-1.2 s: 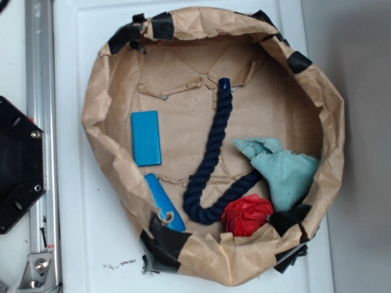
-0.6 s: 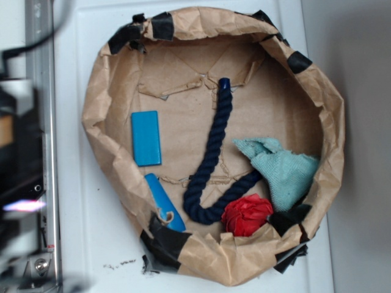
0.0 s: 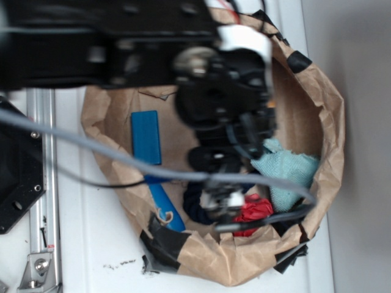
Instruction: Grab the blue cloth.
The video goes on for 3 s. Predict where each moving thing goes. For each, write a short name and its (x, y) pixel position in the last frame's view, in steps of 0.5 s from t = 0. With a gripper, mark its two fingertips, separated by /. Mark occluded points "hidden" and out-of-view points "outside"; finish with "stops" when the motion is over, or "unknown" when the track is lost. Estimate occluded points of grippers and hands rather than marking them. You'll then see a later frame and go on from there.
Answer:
light blue cloth: (282, 172) (282, 172) (282, 172) (277, 165) (269, 154) (261, 144) (257, 137)
red crumpled paper ball: (247, 215) (247, 215) (247, 215) (243, 219) (238, 224) (232, 229) (229, 232)
robot's right gripper: (216, 111)/(225, 177) (234, 109)/(243, 172) (252, 97)/(263, 152) (281, 134)/(284, 186) (298, 169)/(296, 216) (274, 175)/(274, 200) (228, 86)/(233, 108)

